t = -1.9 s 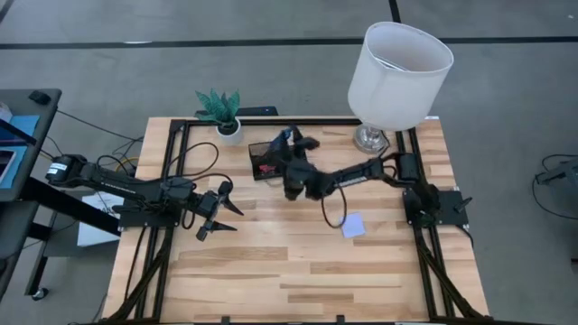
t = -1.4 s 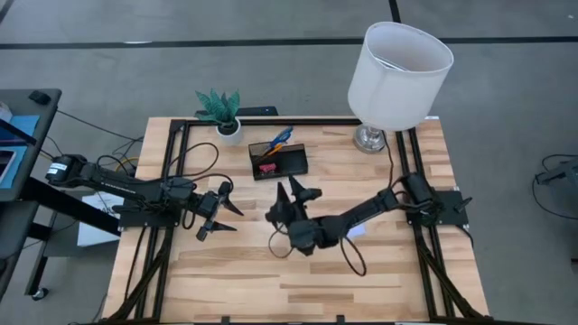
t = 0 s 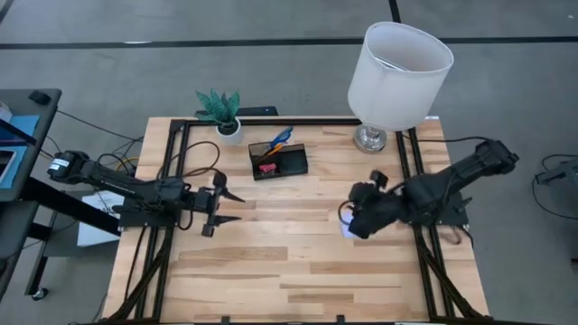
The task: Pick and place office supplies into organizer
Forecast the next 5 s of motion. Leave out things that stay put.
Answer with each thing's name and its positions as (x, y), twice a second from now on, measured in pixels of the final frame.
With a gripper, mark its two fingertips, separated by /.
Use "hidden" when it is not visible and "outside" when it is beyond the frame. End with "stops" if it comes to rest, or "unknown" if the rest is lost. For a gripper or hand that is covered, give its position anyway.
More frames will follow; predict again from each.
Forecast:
lavender sticky note pad: (351, 225) (351, 225) (351, 225) (351, 225) (351, 225) (350, 222) (357, 217) (358, 216) (358, 216) (359, 214) (355, 212)
robot's right gripper: (346, 206)/(349, 196) (348, 226)/(358, 216) (339, 237)/(350, 227) (342, 236)/(353, 226) (343, 234)/(353, 224) (344, 230)/(345, 230) (351, 225)/(351, 225) (351, 218)/(351, 218) (355, 229)/(362, 225) (354, 224)/(368, 217) (350, 224)/(363, 217)

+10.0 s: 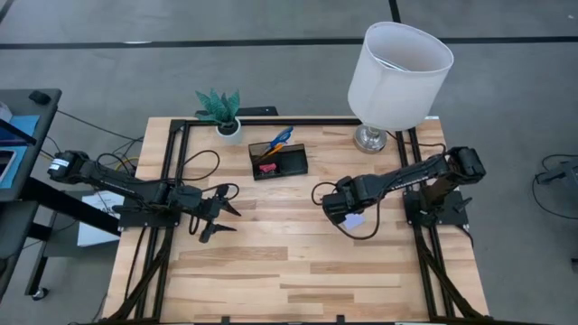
robot's right gripper: (342, 213)/(362, 202) (341, 214)/(361, 202) (339, 216)/(360, 206) (341, 222)/(360, 212) (340, 224)/(358, 213) (341, 224)/(359, 213) (341, 224)/(360, 213) (345, 222)/(355, 217) (348, 218)/(348, 218) (345, 212)/(345, 212) (331, 195)/(331, 195)

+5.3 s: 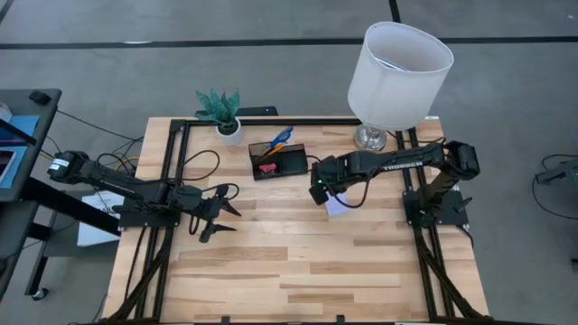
lavender sticky note pad: (336, 204) hidden hidden hidden hidden hidden (336, 204) (334, 201) (332, 196) (327, 187) (313, 175)
robot's right gripper: (330, 188)/(330, 188) (299, 192)/(299, 191) (296, 194)/(296, 193) (316, 194)/(316, 194) (322, 203)/(322, 203) (322, 214)/(326, 211) (321, 219)/(333, 212) (321, 209)/(335, 202) (325, 203)/(337, 199) (332, 202)/(333, 202) (320, 196)/(320, 196)

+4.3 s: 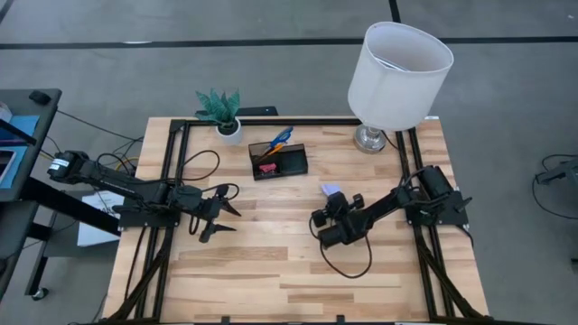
lavender sticky note pad: (332, 192) (319, 180) (305, 167) hidden hidden hidden (291, 163) stops
robot's left gripper: (241, 217)/(236, 230) (241, 217)/(236, 230) (241, 217)/(236, 230) (241, 217)/(236, 230) (241, 217)/(236, 230) (241, 217)/(236, 230) (241, 217)/(236, 230) (240, 223)/(234, 235) (240, 215)/(236, 228) (229, 203)/(227, 216) (222, 188)/(223, 201)
robot's right gripper: (332, 201)/(333, 200) (327, 204)/(328, 204) (308, 175)/(309, 175) (297, 156)/(298, 156) (290, 159)/(295, 155) (286, 168)/(296, 159) (319, 205)/(323, 192) (329, 210)/(331, 194) (348, 238)/(337, 224) (369, 242)/(353, 234) (349, 221)/(342, 209)

